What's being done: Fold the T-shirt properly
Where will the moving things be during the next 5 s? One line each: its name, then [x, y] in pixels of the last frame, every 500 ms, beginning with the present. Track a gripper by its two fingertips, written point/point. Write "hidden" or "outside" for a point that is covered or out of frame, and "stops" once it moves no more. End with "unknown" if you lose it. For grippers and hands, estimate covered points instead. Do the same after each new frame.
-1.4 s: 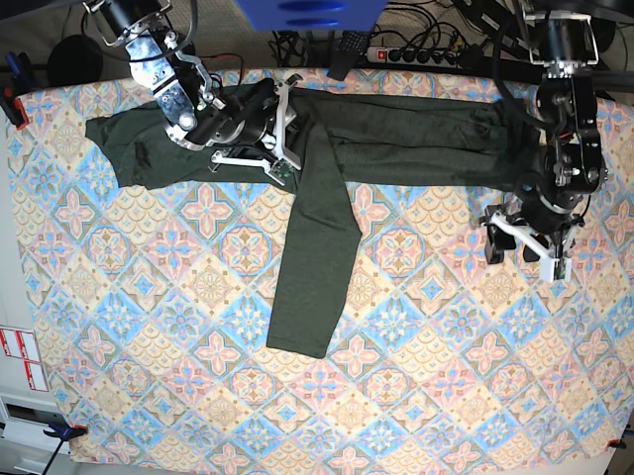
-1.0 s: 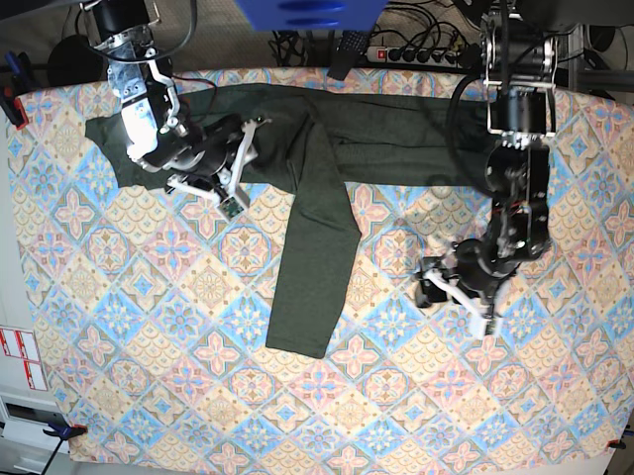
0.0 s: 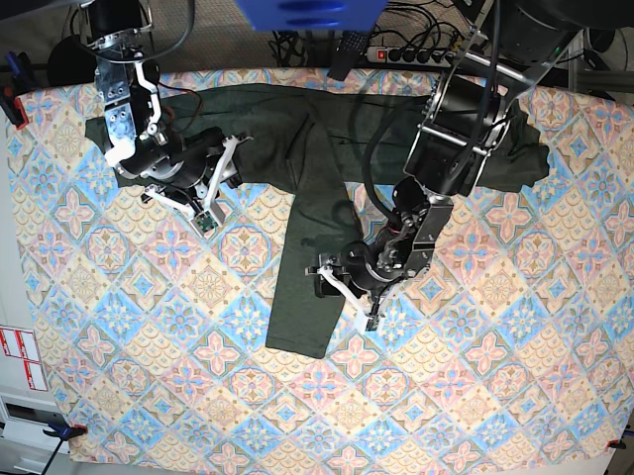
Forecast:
dark green long-sleeved shirt: [315, 170] [315, 160] [315, 149] [315, 141] [317, 141] [318, 141] [318, 141] [318, 141] [318, 141] [316, 141] [313, 139]
robot's left gripper: [328, 278]/[298, 277] [327, 271]/[326, 271] [420, 241]/[418, 241] [485, 187]/[484, 187] [489, 145]/[488, 145] [469, 120]/[467, 120] [498, 143]/[493, 144] [521, 149]/[489, 153] [537, 167]/[508, 175] [496, 181]/[466, 186] [513, 181]/[512, 181]

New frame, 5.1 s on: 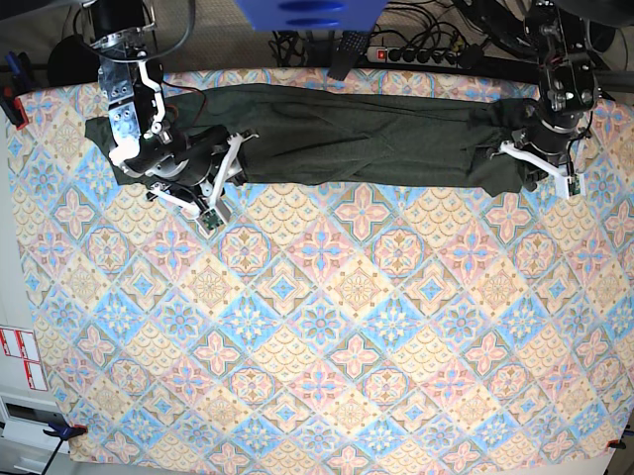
dark green long-sleeved shirt: [312, 139] [312, 139] [311, 139] [310, 139] [309, 139] [329, 142] [354, 147] [374, 150] [347, 146] [335, 144] [338, 144]
robot's left gripper: [520, 176]/[519, 176] [519, 149]/[517, 149] [557, 161]/[512, 167] [558, 154]/[518, 162] [525, 148]/[485, 150] [496, 151]/[490, 151] [555, 179]/[551, 180] [565, 188]/[560, 188] [492, 178]/[486, 177] [436, 168]/[430, 168] [424, 165]/[409, 163]

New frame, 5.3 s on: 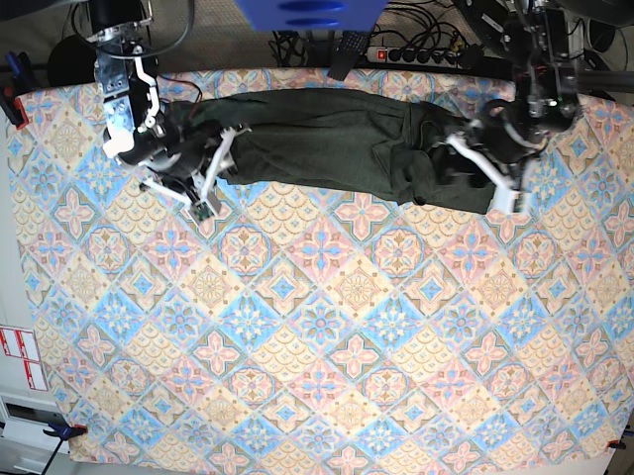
dark green long-sleeved shirt: [339, 144] [339, 144] [339, 144] [339, 144] [344, 144] [351, 144] [348, 148] [332, 155] [313, 164] [301, 169] [297, 169]
robot's left gripper: [464, 178]/[436, 174] [520, 177]/[494, 177] [514, 177]/[487, 176] [513, 177]/[487, 176] [513, 177]/[487, 176] [513, 177]/[487, 176] [516, 178]/[489, 178] [513, 196]/[487, 196] [520, 203]/[494, 205] stops
robot's right gripper: [229, 159]/[211, 168] [182, 146]/[155, 153] [205, 146]/[180, 149] [206, 131]/[182, 133] [233, 125]/[211, 128] [268, 130]/[247, 135] [248, 150]/[243, 150] [209, 166]/[206, 166] [188, 193]/[184, 192] [194, 182]/[165, 180] [162, 190]/[129, 193]

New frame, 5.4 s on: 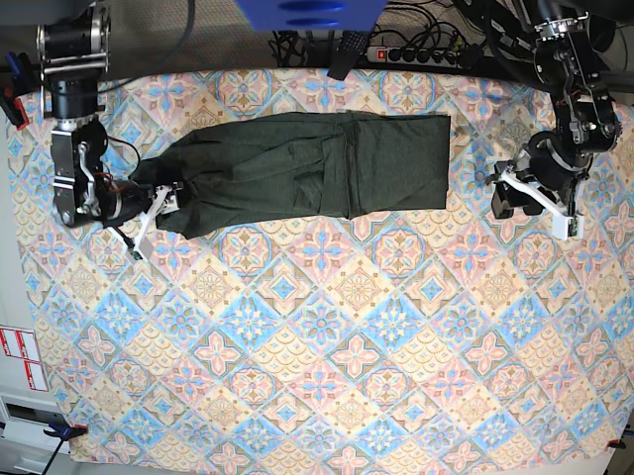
dark green long-sleeved shirt: [297, 169] [298, 169] [304, 168] [308, 168] [302, 171] [321, 169] [339, 168] [355, 167] [358, 165] stops
robot's left gripper: [519, 205]/[493, 207] [520, 204]/[494, 206] [520, 207]/[494, 209] [519, 207]/[493, 208] [520, 206]/[494, 208] [545, 196]/[519, 200] [543, 178]/[530, 181] [542, 167]/[529, 170] [528, 156]/[516, 159] [505, 148]/[493, 150] [505, 148]/[493, 151]
robot's right gripper: [185, 181]/[152, 190] [191, 180]/[159, 190] [212, 167]/[181, 176] [201, 178]/[197, 178] [195, 183]/[192, 183] [246, 182]/[243, 184] [293, 177]/[290, 180] [326, 186]/[323, 189] [347, 172]/[345, 176] [364, 167]/[362, 171] [371, 170]/[364, 184]

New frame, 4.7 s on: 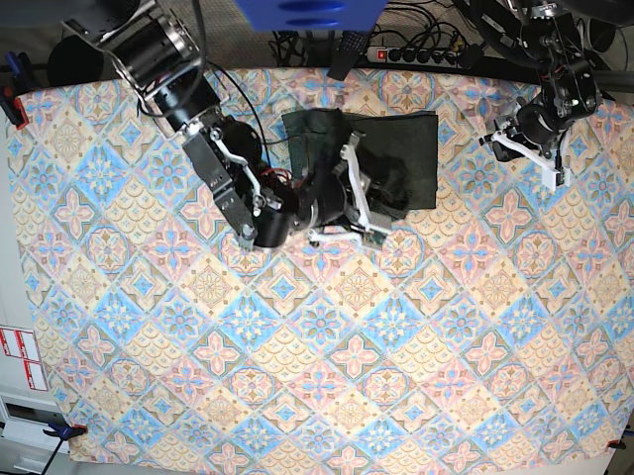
robot's left gripper: [505, 149]/[493, 151] [505, 149]/[493, 152] [507, 155]/[496, 158] [507, 154]/[495, 157] [507, 155]/[495, 158] [454, 189]/[440, 187] [406, 168]/[392, 161] [407, 169]/[398, 163] [434, 146]/[433, 146] [457, 132]/[455, 132] [407, 169]/[388, 158]
robot's right gripper: [367, 166]/[364, 173] [355, 201]/[346, 214] [293, 187]/[284, 199] [345, 146]/[339, 159] [391, 146]/[389, 162] [324, 197]/[316, 211] [289, 194]/[280, 207] stops

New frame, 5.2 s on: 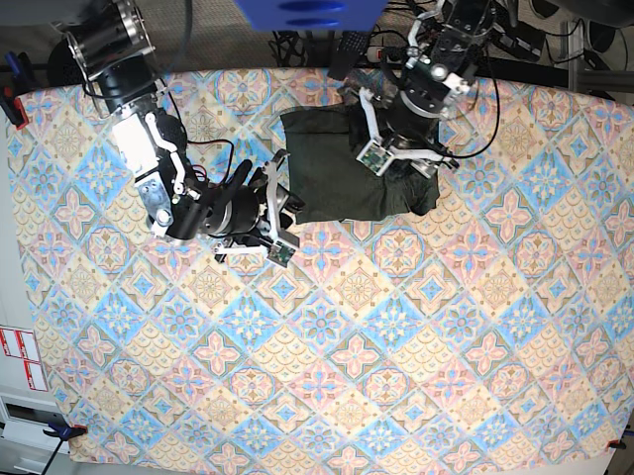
dark green long-sleeved shirt: [359, 163] [372, 162] [385, 162] [389, 161] [386, 160] [391, 160] [391, 159] [391, 159] [384, 161] [375, 168] [369, 181]
robot's left gripper: [396, 172]/[364, 148] [385, 159]/[372, 147] [434, 151]/[431, 150] [434, 145]/[431, 145] [453, 142]/[442, 142] [464, 113]/[445, 116] [467, 113]/[454, 113] [448, 108]/[446, 108] [410, 122]/[409, 122] [411, 128]/[410, 128] [414, 174]/[413, 174]
robot's right gripper: [288, 195]/[279, 208] [288, 196]/[279, 209] [288, 196]/[279, 209] [288, 196]/[279, 209] [289, 195]/[281, 208] [289, 195]/[280, 208] [308, 188]/[304, 198] [349, 173]/[347, 179] [374, 192]/[372, 197] [326, 201]/[324, 207] [291, 198]/[289, 204]

